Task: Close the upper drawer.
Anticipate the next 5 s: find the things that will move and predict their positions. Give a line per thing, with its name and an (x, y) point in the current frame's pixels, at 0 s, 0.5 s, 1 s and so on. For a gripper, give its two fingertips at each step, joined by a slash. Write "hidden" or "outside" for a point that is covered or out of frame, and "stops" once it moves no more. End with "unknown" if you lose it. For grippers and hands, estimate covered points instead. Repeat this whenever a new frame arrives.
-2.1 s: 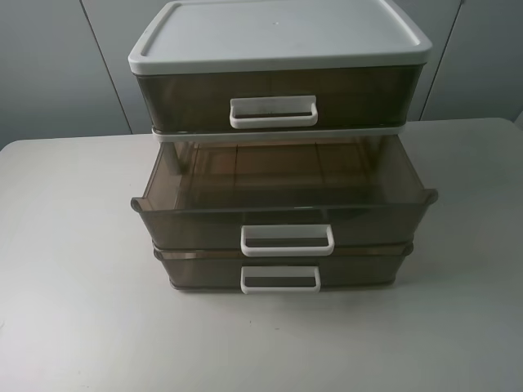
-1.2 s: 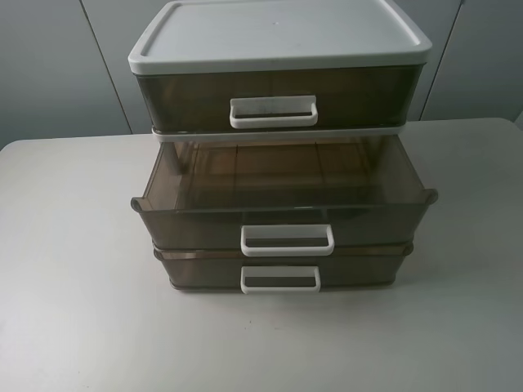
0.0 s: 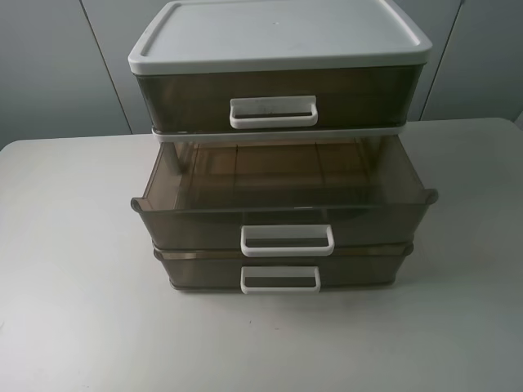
translucent brown drawer with white handle: (284, 191) (284, 191) (284, 191) (284, 191) (284, 191) (284, 191) (283, 188) (283, 178) (282, 166) (280, 156) (279, 153)
black robot gripper: outside (429, 167)/(458, 94) (336, 285)/(350, 194) (291, 372)/(303, 272) (290, 366)/(296, 267) (287, 357)/(293, 259) (283, 345)/(289, 250) (289, 319)/(293, 230) (296, 289)/(298, 205) (294, 259)/(296, 182) (289, 252)/(291, 176)

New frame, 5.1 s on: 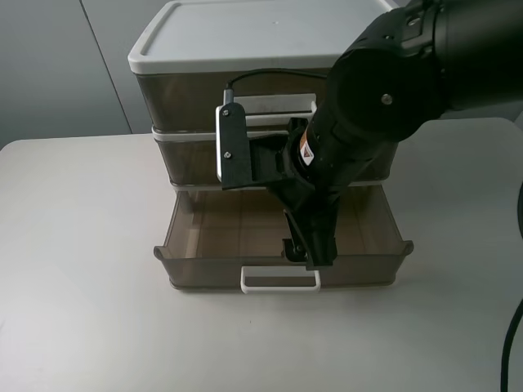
black robot gripper: (288, 252)/(290, 176) (281, 247)/(287, 176) (284, 250)/(292, 180) (279, 252)/(288, 182) (271, 251)/(280, 181) (289, 234)/(304, 155) (333, 203)/(362, 100) outside outside outside outside

